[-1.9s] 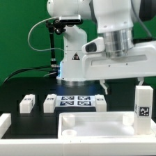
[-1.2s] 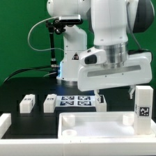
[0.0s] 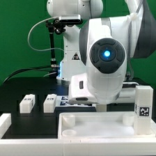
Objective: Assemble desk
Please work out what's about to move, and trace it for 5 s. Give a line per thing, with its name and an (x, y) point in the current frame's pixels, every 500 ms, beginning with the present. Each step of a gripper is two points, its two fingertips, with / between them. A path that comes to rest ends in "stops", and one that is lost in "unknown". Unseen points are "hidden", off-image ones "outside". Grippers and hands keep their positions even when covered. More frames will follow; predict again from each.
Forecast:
white desk leg: (101, 103) (101, 103) (101, 103) (97, 97) (90, 87) (94, 84) (97, 77) (92, 76) (66, 78) (67, 83) (72, 94)
gripper: (93, 105)/(114, 104) (91, 106)/(112, 106) (97, 107)/(106, 107) (97, 106)/(106, 106) (86, 86)/(96, 86) (89, 86)/(100, 86) (89, 68)/(101, 67) (91, 69)/(103, 68) (59, 64)/(72, 63) (60, 68)/(73, 67) (65, 80)/(79, 79)

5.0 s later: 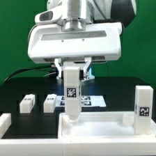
white desk leg: (72, 94) (69, 101) (66, 105) (66, 107) (67, 107) (68, 107) stops
white desk top: (107, 126) (107, 126) (106, 126) (104, 126) (102, 125) (102, 125) (102, 125) (102, 125) (103, 125) (105, 126) (106, 126)
white desk leg: (144, 110) (144, 110) (142, 110) (140, 110) (139, 110) (139, 110) (139, 110) (139, 110) (140, 110) (141, 110) (143, 110)
gripper: (65, 80)/(79, 79) (63, 88)/(76, 88) (59, 90)/(73, 91) (60, 93)/(73, 94) (59, 93)/(74, 94) (52, 93)/(82, 95) (52, 92)/(82, 92) (57, 94)/(86, 91) (51, 97)/(79, 96) (60, 97)/(72, 97) (63, 97)/(70, 99)

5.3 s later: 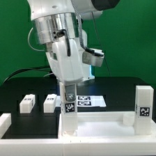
gripper: (68, 98)/(70, 101) (66, 96)/(79, 100) (60, 96)/(88, 95) (52, 96)/(82, 92) (60, 95)/(74, 94) (61, 94)/(68, 96) (65, 94)/(68, 97) (65, 97)/(89, 97) (57, 96)/(87, 93) (62, 97)/(81, 95) (65, 95)/(77, 96)

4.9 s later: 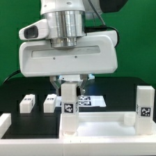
gripper: (64, 96)/(77, 96) (69, 95)/(73, 98) (63, 96)/(77, 98) (61, 97)/(88, 96) (58, 99)/(83, 97) (63, 99)/(76, 98) (73, 97)/(77, 100) (74, 97)/(79, 101) (61, 98)/(86, 99) (47, 104)/(78, 100) (57, 103)/(70, 102)

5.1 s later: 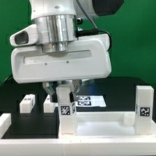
white desk leg: (67, 110) (72, 110) (71, 111) stops
gripper: (57, 102)/(70, 102) (65, 100)/(71, 103) (65, 100)/(66, 105) (61, 100)/(84, 104) (56, 105)/(86, 104) (62, 105)/(75, 106) (62, 105)/(67, 108) (67, 103)/(64, 108) (71, 102)/(82, 109) (63, 103)/(89, 106) (53, 100)/(83, 99)

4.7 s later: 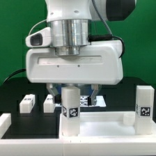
gripper: (58, 104)/(88, 104) (53, 100)/(83, 100) (54, 99)/(85, 98) (51, 100)/(80, 98) (60, 99)/(74, 99) (63, 99)/(75, 99) (69, 98)/(74, 100) (72, 98)/(71, 100) (72, 98)/(67, 101) (75, 97)/(64, 103) (88, 84)/(79, 88)

